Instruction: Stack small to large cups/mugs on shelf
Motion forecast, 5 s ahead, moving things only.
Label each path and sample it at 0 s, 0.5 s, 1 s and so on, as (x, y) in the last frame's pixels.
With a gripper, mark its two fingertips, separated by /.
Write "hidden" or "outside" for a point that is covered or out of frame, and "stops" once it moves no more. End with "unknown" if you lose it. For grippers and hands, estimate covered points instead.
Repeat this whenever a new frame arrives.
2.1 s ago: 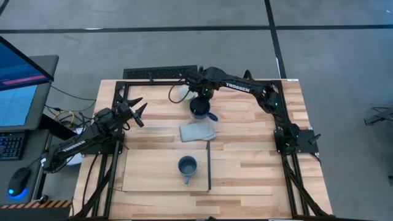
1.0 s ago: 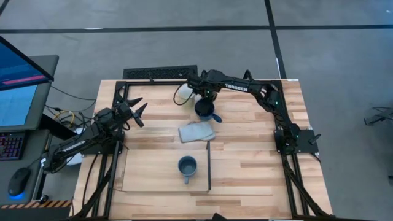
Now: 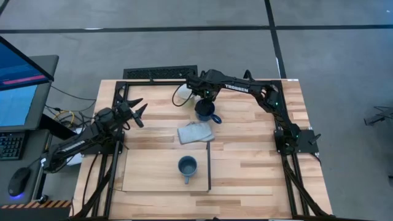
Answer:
robot's left gripper: (143, 99)/(147, 103) (144, 100)/(147, 105) (146, 99)/(149, 104) (146, 99)/(149, 104) (146, 98)/(149, 103) (150, 99)/(153, 104) (165, 96)/(167, 101) (179, 92)/(182, 96) (192, 101)/(195, 105) (193, 103)/(197, 107) (194, 101)/(198, 105)
robot's right gripper: (205, 107)/(210, 100) (207, 99)/(212, 92) (216, 80)/(222, 71) (250, 78)/(260, 70) (247, 105)/(254, 98) (238, 111)/(243, 104) (241, 114)/(245, 106) stops

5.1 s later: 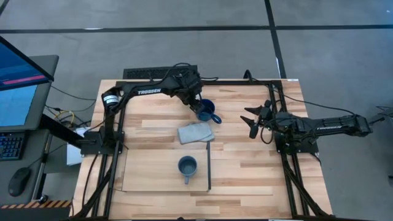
dark blue mug: (206, 111) (205, 110) (204, 114) (202, 119) (201, 121) (200, 122) (199, 123) (199, 124) (199, 124) (195, 120) (191, 116)
folded light grey cloth: (195, 133) (195, 133) (192, 135) (186, 139) (184, 141) (183, 141) (181, 142) (180, 142) (178, 142) stops
robot's left gripper: (194, 102)/(197, 106) (194, 104)/(198, 108) (196, 106)/(197, 107) (196, 109)/(197, 109) (196, 111)/(197, 112) (196, 111)/(197, 112) (196, 113)/(197, 114) (197, 114)/(197, 114) (197, 114)/(197, 114) (198, 114)/(198, 114) (191, 102)/(191, 102)

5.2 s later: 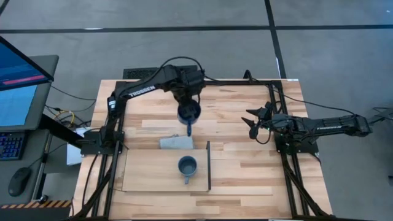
dark blue mug: (189, 114) (180, 123) (164, 138) (165, 155) (164, 162) (163, 164) stops
robot's left gripper: (186, 101)/(186, 101) (174, 106)/(174, 106) (160, 125)/(160, 125) (162, 142)/(162, 142) (162, 149)/(162, 149) (162, 151)/(162, 151) (162, 151)/(163, 152) (163, 152)/(164, 153) (163, 153)/(163, 155) (163, 149)/(165, 155) (165, 139)/(167, 145)

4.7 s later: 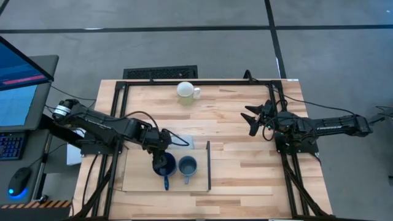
white mug: (187, 93) (187, 93) (187, 93) (187, 93) (187, 93) (187, 93) (187, 93) (185, 95) (179, 103) (160, 107) (141, 122)
robot's left gripper: (165, 151)/(166, 157) (167, 127)/(168, 133) (170, 95)/(173, 100) (176, 87)/(179, 90) (177, 82)/(181, 85) (174, 83)/(178, 86) (176, 89)/(180, 92) (176, 90)/(178, 92) (176, 95)/(176, 95) (158, 96)/(158, 96) (137, 111)/(137, 111)

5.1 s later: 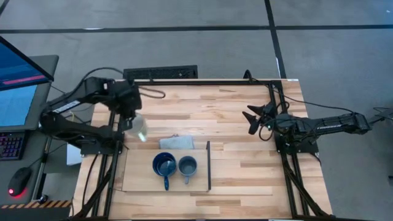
white mug: (137, 126) (137, 147) (135, 162) (139, 165) stops
robot's left gripper: (135, 115)/(135, 115) (135, 136)/(135, 136) (140, 149)/(140, 149) (143, 152)/(143, 153) (142, 156)/(142, 157) (145, 156)/(144, 159) (146, 155)/(144, 161) (145, 148)/(142, 155) (130, 92)/(133, 100) (121, 84)/(127, 89) (135, 96)/(140, 102)
robot's right gripper: (242, 112)/(247, 106) (243, 109)/(248, 104) (243, 109)/(248, 103) (243, 109)/(248, 103) (243, 109)/(248, 103) (243, 109)/(248, 103) (243, 109)/(248, 103) (243, 109)/(248, 103) (247, 99)/(253, 93) (253, 87)/(261, 82) (254, 84)/(261, 78)

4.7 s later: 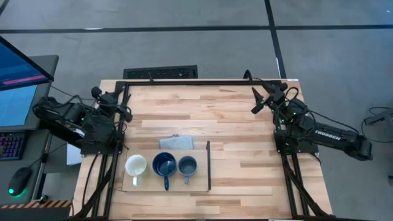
robot's left gripper: (124, 89)/(130, 94) (142, 98)/(146, 104) (137, 83)/(142, 87) (135, 81)/(140, 85) (129, 85)/(135, 88) (132, 89)/(137, 92) (134, 92)/(139, 95) stops
robot's right gripper: (252, 87)/(260, 81) (255, 83)/(262, 77) (255, 83)/(262, 77) (255, 88)/(261, 82) (259, 88)/(265, 83) (260, 91)/(266, 86) stops

